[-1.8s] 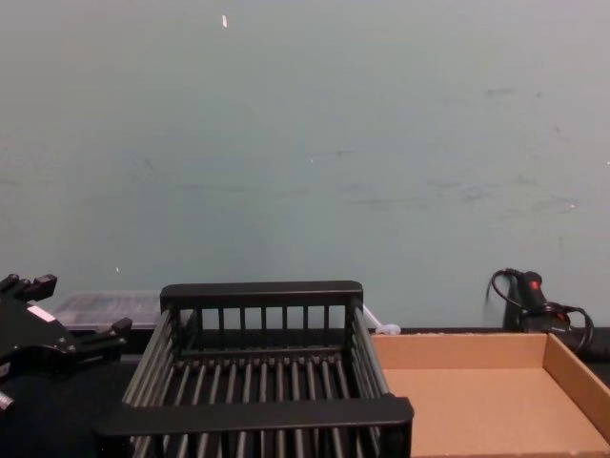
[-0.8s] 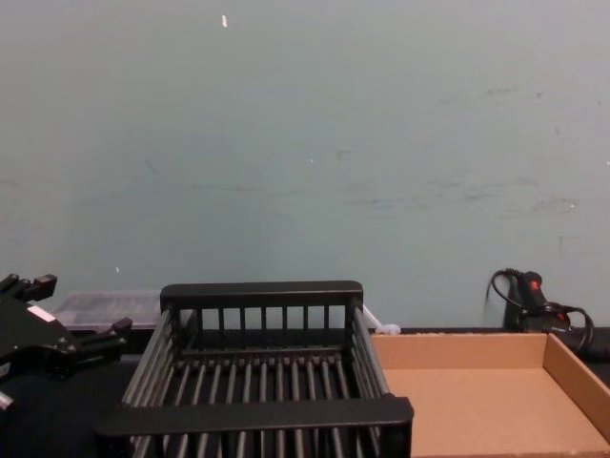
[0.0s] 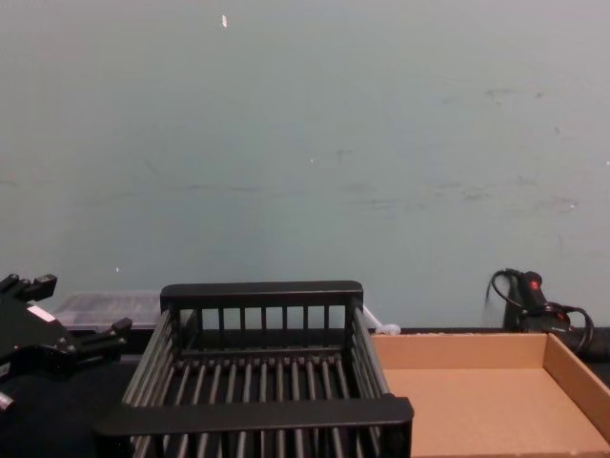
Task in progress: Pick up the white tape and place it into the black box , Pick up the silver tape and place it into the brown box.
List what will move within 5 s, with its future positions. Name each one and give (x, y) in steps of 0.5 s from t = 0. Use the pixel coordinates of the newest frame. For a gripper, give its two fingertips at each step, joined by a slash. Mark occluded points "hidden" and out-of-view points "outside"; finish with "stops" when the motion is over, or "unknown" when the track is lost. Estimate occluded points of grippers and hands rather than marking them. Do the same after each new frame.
white tape roll: hidden hidden hidden hidden hidden hidden hidden (486, 333) (447, 320) (381, 298) (346, 289)
right gripper: outside outside outside outside outside outside outside (505, 309)/(511, 302) (465, 296)/(471, 289) (399, 273)/(406, 267) (364, 264)/(370, 258)

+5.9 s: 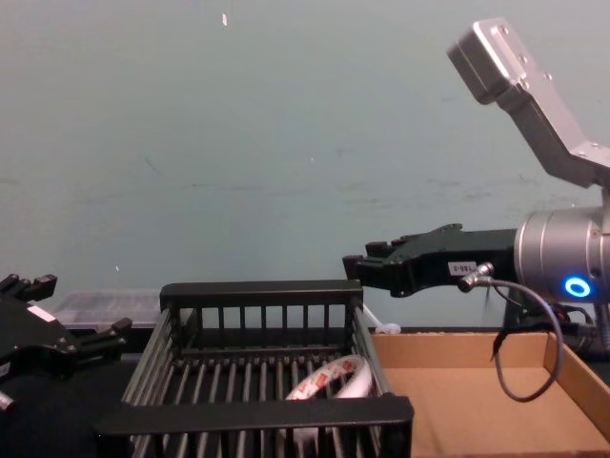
right gripper: (345, 267)/(368, 251) (331, 274)/(379, 245) (365, 301)/(417, 264) (399, 328)/(455, 283) (434, 363)/(489, 318) (470, 431)/(511, 415) outside outside outside outside outside

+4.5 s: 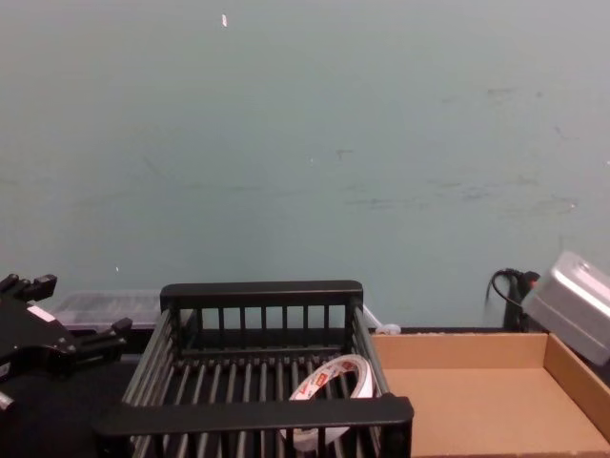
silver tape roll: hidden hidden hidden hidden hidden hidden hidden (525, 386) (526, 384) (529, 428) (529, 428)
right gripper: outside outside outside outside outside outside outside (526, 366)/(534, 360) (527, 364)/(535, 358) (513, 372)/(552, 350) (501, 378)/(562, 343)

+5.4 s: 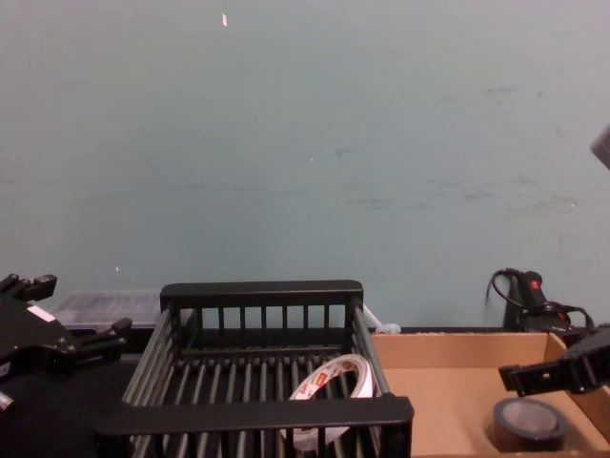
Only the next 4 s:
right gripper: (501, 378)/(562, 343) (526, 328)/(590, 298) (568, 320)/(608, 307) (582, 346)/(608, 334) stops

